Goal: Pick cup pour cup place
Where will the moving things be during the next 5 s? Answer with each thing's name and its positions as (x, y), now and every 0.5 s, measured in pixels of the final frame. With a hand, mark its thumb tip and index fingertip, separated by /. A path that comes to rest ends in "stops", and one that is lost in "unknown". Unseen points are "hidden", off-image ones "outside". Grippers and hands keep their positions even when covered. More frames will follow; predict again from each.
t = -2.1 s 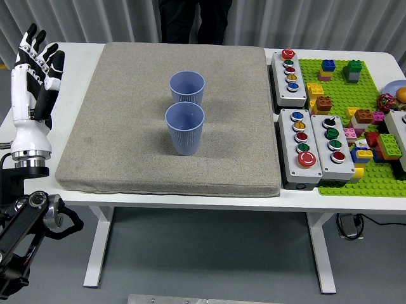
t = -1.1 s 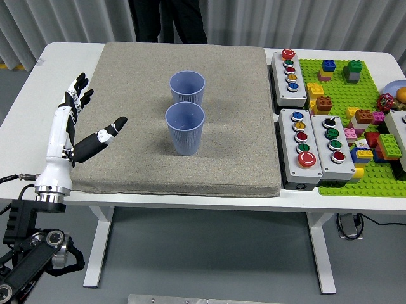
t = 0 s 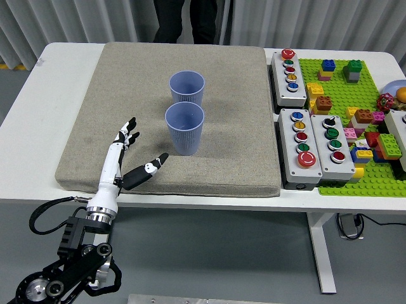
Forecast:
white and black robot hand: (167, 155)/(134, 118) (175, 154)/(142, 119) (184, 156)/(152, 120) (186, 143)/(152, 108) (190, 146)/(157, 110) (195, 143)/(163, 108) (199, 142)/(167, 107) (200, 143)/(170, 108) (202, 143)/(172, 109) stops

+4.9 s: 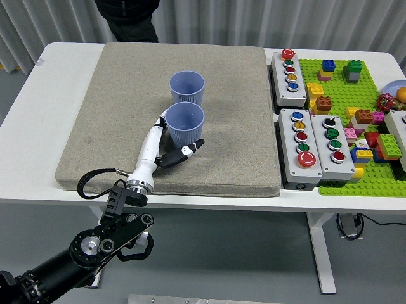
blue ribbed plastic cup: (185, 128) (185, 128) (185, 128) (185, 128) (185, 128) (185, 128) (187, 128) (188, 129) (191, 127) (188, 119) (167, 93)
white and black robot hand: (203, 141)/(173, 107) (205, 140)/(174, 106) (206, 139)/(175, 106) (206, 139)/(175, 105) (206, 139)/(176, 102) (206, 138)/(179, 105) (206, 138)/(183, 110) (207, 138)/(184, 111) (210, 137)/(187, 110) (208, 129)/(184, 101) (186, 106)/(162, 74)

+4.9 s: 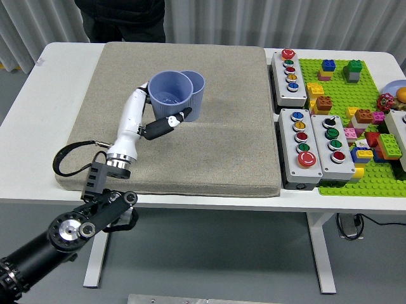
blue ribbed plastic cup: (170, 98) (153, 74) (155, 68) (156, 67) (152, 65) (152, 63) (153, 59) (156, 58) (158, 58) stops
white and black robot hand: (190, 110)/(164, 79) (170, 92)/(152, 53) (172, 87)/(155, 47) (171, 86)/(156, 46) (167, 84)/(152, 45) (167, 83)/(153, 44) (167, 79)/(154, 39) (169, 79)/(157, 37) (170, 79)/(160, 38) (169, 79)/(160, 39) (171, 81)/(163, 41)

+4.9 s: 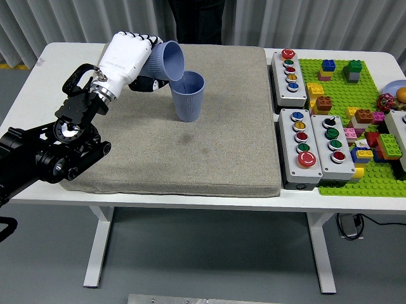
blue ribbed plastic cup: (159, 60) (161, 62) (160, 61) (160, 61) (162, 64) (163, 62) (163, 58) (164, 52) (150, 32) (133, 25) (140, 59)
white and black robot hand: (171, 80)/(162, 41) (171, 81)/(165, 41) (169, 80)/(165, 41) (168, 80)/(166, 41) (168, 82)/(169, 44) (168, 81)/(171, 42) (168, 77)/(172, 38) (169, 72)/(172, 32) (162, 51)/(149, 12) (154, 38)/(124, 6) (163, 69)/(130, 41)

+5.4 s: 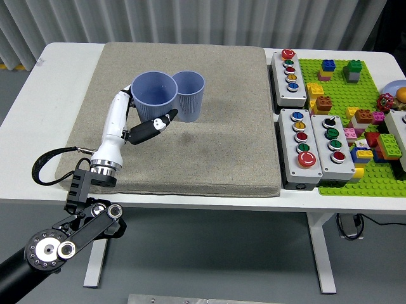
blue ribbed plastic cup: (155, 101) (166, 122) (171, 128) (173, 130) (169, 130) (169, 132) stops
white and black robot hand: (176, 111)/(146, 85) (187, 132)/(157, 106) (191, 137)/(164, 112) (193, 138)/(167, 114) (189, 138)/(164, 114) (189, 140)/(163, 115) (186, 139)/(157, 109) (184, 140)/(155, 105) (164, 138)/(132, 101) (132, 91)/(96, 50) (87, 68)/(70, 43)

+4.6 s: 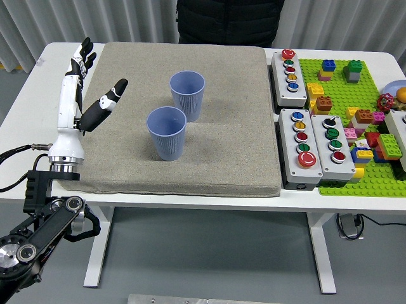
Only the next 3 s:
white and black robot hand: (126, 80)/(88, 39) (77, 65)/(66, 45) (36, 53)/(48, 48) (28, 50)/(45, 38) (31, 46)/(48, 34) (36, 46)/(52, 35) (35, 44)/(50, 34)

